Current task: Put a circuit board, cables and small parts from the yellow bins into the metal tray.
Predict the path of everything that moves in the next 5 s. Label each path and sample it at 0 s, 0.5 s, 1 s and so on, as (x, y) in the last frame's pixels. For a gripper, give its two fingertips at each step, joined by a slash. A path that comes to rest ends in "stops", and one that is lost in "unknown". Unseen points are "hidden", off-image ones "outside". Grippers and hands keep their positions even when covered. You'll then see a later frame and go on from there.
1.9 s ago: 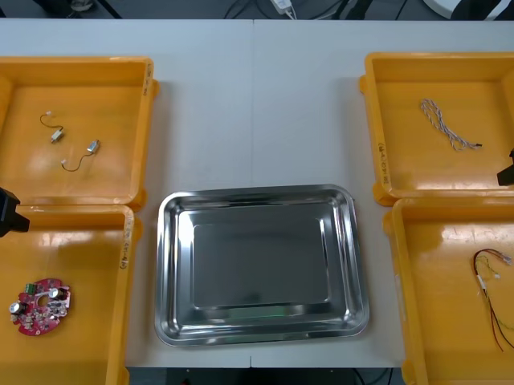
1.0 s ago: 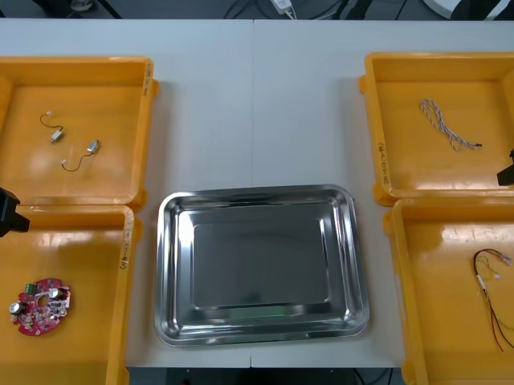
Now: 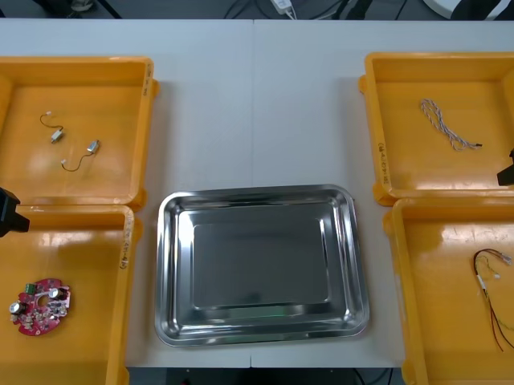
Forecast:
robot's left gripper: (28, 228)/outside (28, 228)/outside (28, 228)/outside (28, 228)/outside (28, 228)/outside (28, 233)/outside (31, 233)/(0, 235) (36, 244)/(7, 247) (35, 262)/(6, 266) (31, 272)/(1, 273) (38, 271)/(10, 273)
robot's right gripper: (499, 181)/outside (499, 181)/outside (499, 181)/outside (499, 181)/outside (499, 181)/outside (497, 183)/outside (494, 194)/outside (484, 216)/outside (481, 244)/(511, 244) (484, 264)/(512, 263) (476, 270)/(504, 270)

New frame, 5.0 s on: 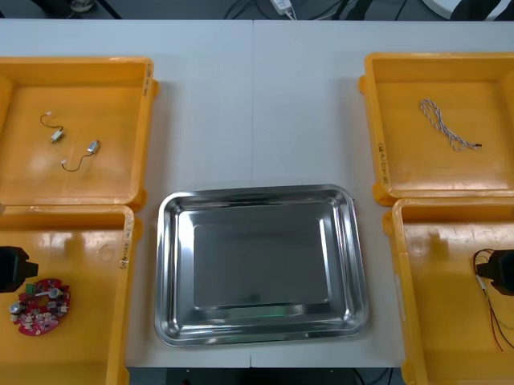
red circuit board: (40, 306) (40, 306) (40, 306) (37, 309) (23, 314) (21, 286) (26, 258) (54, 240) (94, 229) (128, 240) (160, 256)
robot's left gripper: (38, 271)/(10, 273) (44, 282)/(16, 284) (46, 287)/(24, 289) (37, 289)/(33, 289) (23, 294)/(19, 294) (21, 264)/(16, 264) (24, 236)/(19, 235) (45, 217)/(41, 217) (90, 206)/(85, 205) (140, 214)/(135, 214) (175, 229)/(170, 229)
robot's right gripper: (476, 270)/(504, 270) (466, 280)/(493, 279) (462, 278)/(489, 276) (474, 275)/(478, 275) (476, 275)/(477, 275) (490, 276)/(492, 276) outside outside outside (505, 187)/(506, 186) (493, 190)/(495, 189)

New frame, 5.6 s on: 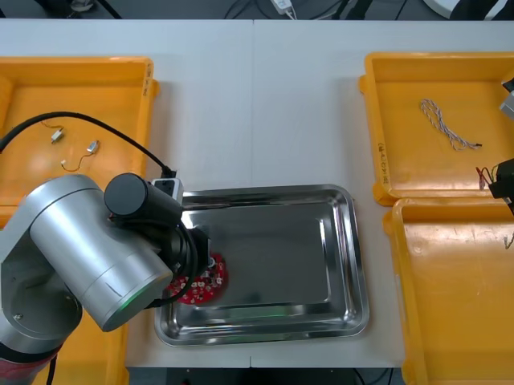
red circuit board: (198, 276) (205, 283) (212, 291) (218, 298) stops
red, black and yellow wire harness: (505, 203) (506, 202) (507, 202) (508, 201) (507, 202) (495, 209) (441, 235) (369, 249) (344, 266) hidden hidden
robot's left gripper: (187, 253)/(183, 253) (200, 259)/(196, 259) (208, 273)/(203, 273) (213, 276)/(207, 276) (224, 275)/(197, 274) (224, 261)/(196, 262) (201, 216)/(172, 216) (167, 186)/(138, 187) (129, 169)/(102, 164) (96, 152)/(71, 144) (71, 146)/(47, 139)
robot's right gripper: (491, 191)/(493, 191) (490, 192)/(491, 192) (491, 191)/(493, 190) (494, 189)/(496, 189) (494, 189)/(495, 189) (487, 193)/(488, 193) (415, 214)/(416, 213) (345, 234)/(346, 232) (318, 258)/(318, 256) (307, 277)/(307, 275) (286, 281)/(286, 279)

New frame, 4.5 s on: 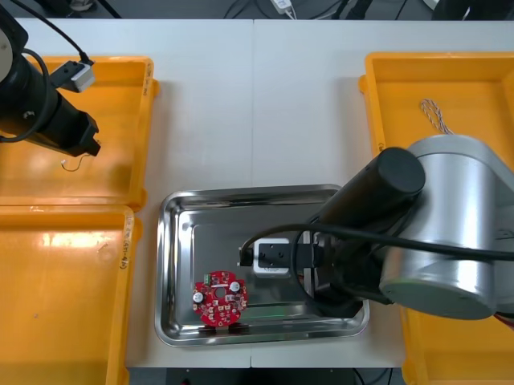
robot's left gripper: (96, 152)/(71, 144) (71, 146)/(47, 139) (60, 142)/(39, 131) (58, 134)/(37, 123) (56, 136)/(34, 126) (64, 139)/(43, 130) (69, 143)/(48, 133) (64, 137)/(60, 135) (66, 139)/(61, 137) (63, 135)/(59, 133) (64, 123)/(60, 119)
robot's right gripper: (307, 277)/(307, 275) (286, 281)/(286, 279) (282, 295)/(282, 294) (288, 298)/(288, 296) (289, 309)/(289, 279) (301, 309)/(301, 279) (319, 282)/(322, 251) (343, 215)/(352, 186) (410, 151)/(427, 129) (455, 130)/(474, 110) (469, 132)/(488, 115)

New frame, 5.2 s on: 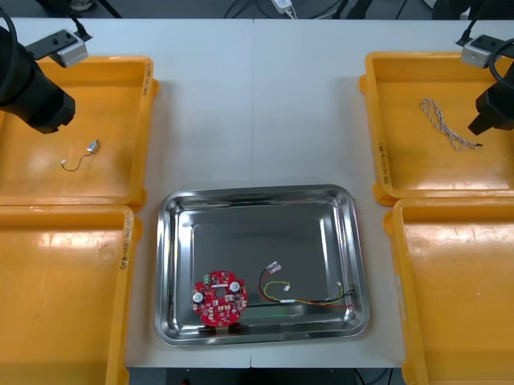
blue and white twisted cable: (447, 127) (447, 127) (447, 127) (447, 127) (447, 127) (447, 127) (447, 127) (447, 128) (446, 128) (452, 120) (473, 108)
robot's left gripper: (68, 120)/(64, 117) (96, 128)/(90, 125) (150, 128)/(143, 127) (186, 154)/(180, 153) (191, 199)/(184, 199) (201, 217)/(195, 217) (204, 223)/(198, 224) (205, 223)/(197, 224) (218, 221)/(191, 223) (223, 220)/(197, 222) (228, 222)/(202, 225)
robot's right gripper: (472, 132)/(491, 117) (471, 127)/(490, 113) (455, 130)/(473, 117) (441, 131)/(458, 118) (445, 138)/(461, 124) (442, 144)/(458, 130) (435, 142)/(451, 128) (435, 140)/(449, 128) (442, 134)/(442, 133) (443, 120)/(443, 120) (471, 109)/(471, 108)

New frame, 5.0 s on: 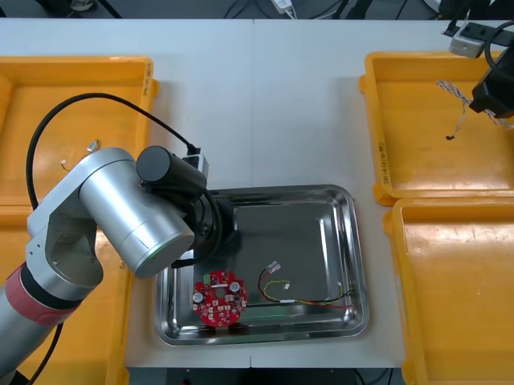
blue and white twisted cable: (474, 107) (467, 83) (437, 89) (382, 125) (335, 176) (322, 205) hidden hidden hidden (292, 225) (292, 225)
robot's left gripper: (228, 223)/(202, 225) (225, 228)/(198, 229) (214, 198)/(187, 199) (179, 165)/(150, 169) (145, 144)/(118, 141) (112, 142)/(86, 138) (93, 142)/(70, 136) (87, 139)/(65, 130) (90, 147)/(69, 137) (106, 149)/(85, 140) (109, 149)/(89, 139)
robot's right gripper: (474, 108)/(474, 108) (480, 74)/(480, 73) (447, 87)/(447, 87) (390, 128)/(390, 127) (340, 179)/(340, 178) (333, 216)/(333, 215) (306, 214)/(306, 214) (297, 213)/(297, 213) (297, 229)/(297, 221) (297, 238)/(299, 211) (330, 235)/(332, 207)

